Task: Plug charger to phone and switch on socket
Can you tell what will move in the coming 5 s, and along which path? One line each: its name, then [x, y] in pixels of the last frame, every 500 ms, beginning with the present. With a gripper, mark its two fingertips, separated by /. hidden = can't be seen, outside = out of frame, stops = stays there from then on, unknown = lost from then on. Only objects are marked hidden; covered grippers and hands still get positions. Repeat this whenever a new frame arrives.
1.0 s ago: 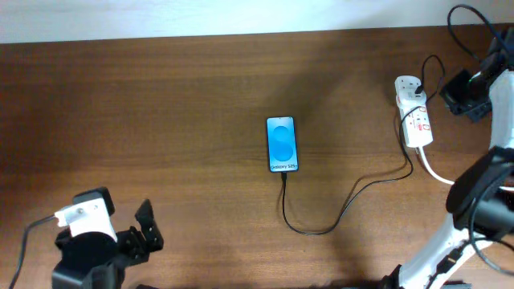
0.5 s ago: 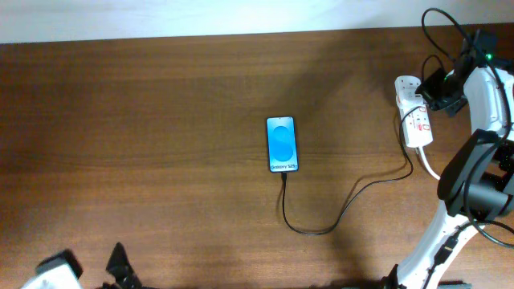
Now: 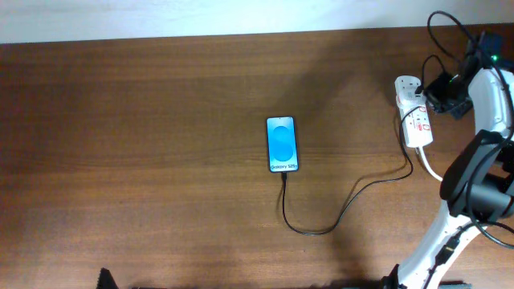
robot's left gripper: outside/[105, 268] outside/[100, 275] outside/[100, 275] outside/[100, 275] outside/[100, 275] outside/[97, 273] [101, 190]/[137, 174] [122, 189]/[162, 179] stops
robot's right gripper: [438, 99]/[439, 99] [444, 99]/[444, 99] [430, 103]/[430, 103] [427, 100]/[427, 100] [438, 107]/[438, 108] outside outside [508, 180]/[509, 180] outside outside outside

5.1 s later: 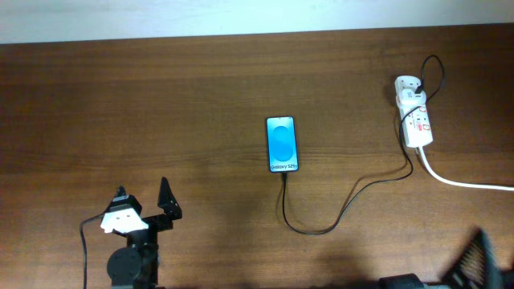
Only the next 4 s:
robot's left gripper: [123, 189]/[162, 179] [123, 189]/[163, 179] [123, 189]/[163, 179] [123, 189]/[163, 179] [126, 187]/[168, 181] [130, 184]/[173, 183] stops
robot's right gripper: [475, 248]/outside [403, 164]/[447, 172] [386, 168]/[426, 174] stops

